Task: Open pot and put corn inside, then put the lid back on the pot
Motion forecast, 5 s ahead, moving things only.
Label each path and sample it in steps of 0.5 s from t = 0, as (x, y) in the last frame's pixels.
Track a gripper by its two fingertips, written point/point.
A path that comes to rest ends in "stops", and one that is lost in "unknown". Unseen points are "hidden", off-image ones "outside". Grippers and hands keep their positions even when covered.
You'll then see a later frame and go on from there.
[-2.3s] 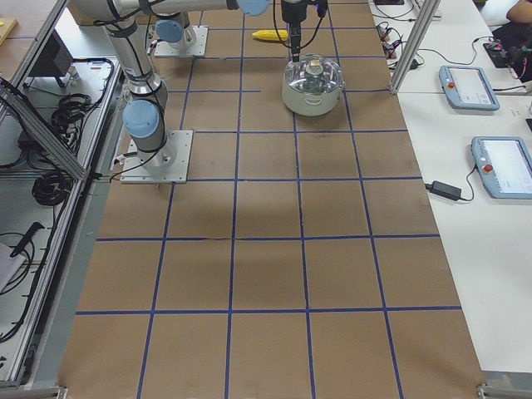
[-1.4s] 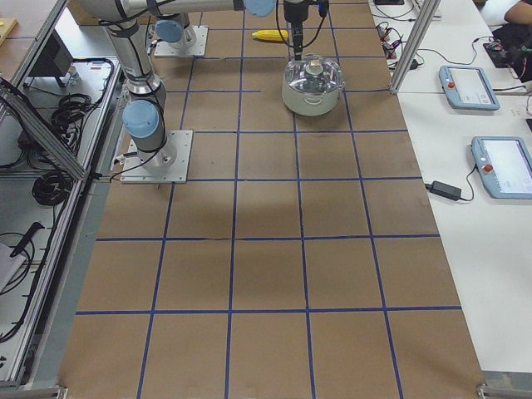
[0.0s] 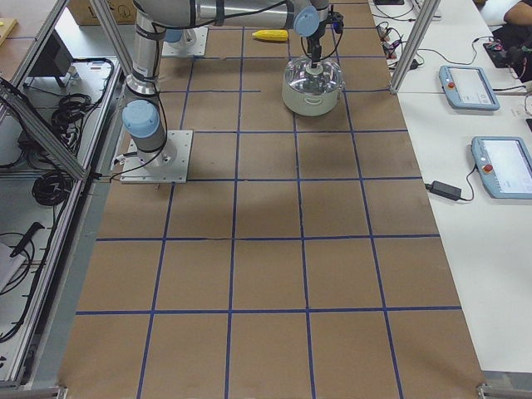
glass pot lid: (313, 73) (313, 73) (313, 73) (313, 73) (313, 73) (313, 73) (313, 73) (314, 72) (315, 70) (316, 65) (317, 60)
robot's right gripper: (310, 54)/(314, 67) (311, 56)/(315, 70) (310, 59)/(314, 72) (310, 59)/(314, 72) (314, 59)/(318, 71) (316, 61)/(320, 72) (314, 60)/(318, 71) (315, 63)/(318, 71) (318, 58)/(321, 65) (326, 35)/(329, 41) (327, 35)/(330, 43)

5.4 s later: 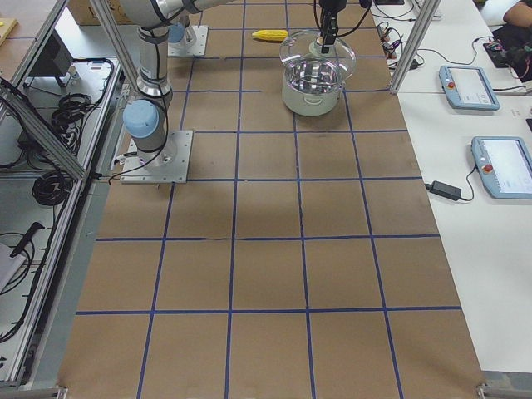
glass pot lid: (318, 56) (321, 63) (325, 69) (329, 74) (331, 76) (331, 77) (331, 78) (330, 78) (330, 78) (329, 77) (326, 75)
yellow corn cob: (271, 35) (271, 35) (271, 35) (271, 35) (274, 34) (285, 30) (295, 27) (301, 44) (306, 61) (312, 78) (312, 83)
robot's left gripper: outside outside/(280, 8) (280, 22)/(277, 32) (276, 28)/(274, 37) (276, 32)/(275, 37) (285, 29)/(285, 31) (298, 25)/(298, 28) (312, 42)/(313, 45) (322, 63)/(322, 65) (323, 62)/(324, 69) (322, 39)/(324, 50)
robot's right gripper: (323, 42)/(325, 51) (329, 54)/(330, 64) (333, 59)/(334, 70) (333, 59)/(334, 69) (338, 62)/(339, 71) (337, 63)/(338, 72) (336, 63)/(338, 73) (337, 64)/(338, 73) (337, 63)/(338, 72) (336, 62)/(337, 72) (332, 61)/(334, 70)

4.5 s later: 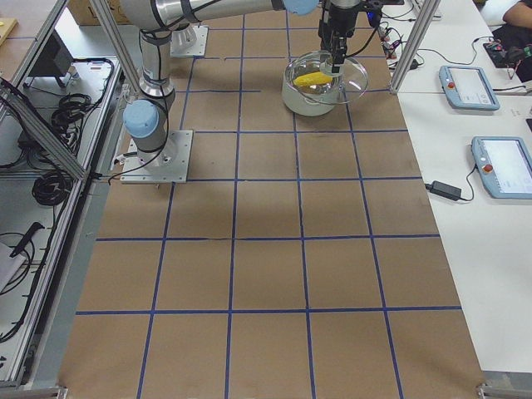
glass pot lid: (329, 77) (326, 75) (322, 73) (316, 71) stops
robot's left gripper: (323, 60)/(324, 68) (322, 36)/(324, 47) outside/(315, 10) outside outside stops
robot's right gripper: (336, 62)/(337, 72) (332, 60)/(333, 69) (329, 59)/(330, 68) (320, 60)/(321, 69) (315, 58)/(315, 66) stops

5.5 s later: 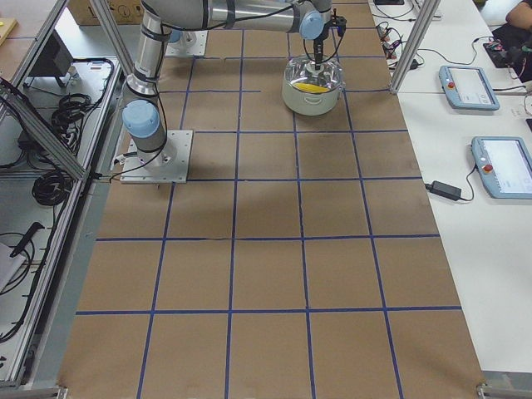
robot's right gripper: (317, 62)/(318, 69) (318, 59)/(319, 69) (319, 53)/(320, 66) (322, 43)/(323, 58) (300, 46)/(302, 62) (278, 47)/(279, 65) (289, 49)/(291, 66) (295, 50)/(297, 67) (304, 50)/(306, 68) stops

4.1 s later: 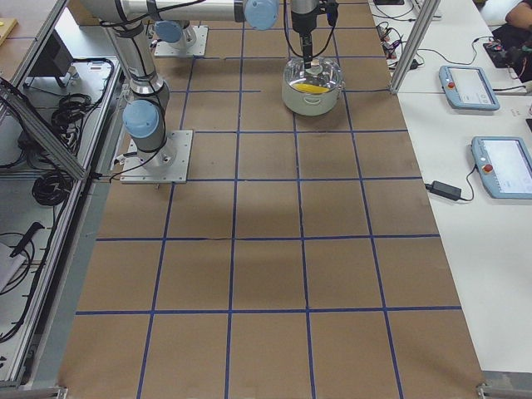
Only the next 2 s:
robot's right gripper: (305, 50)/(308, 68) (306, 53)/(309, 70) (306, 50)/(308, 67) (296, 48)/(298, 66) (294, 49)/(295, 66)

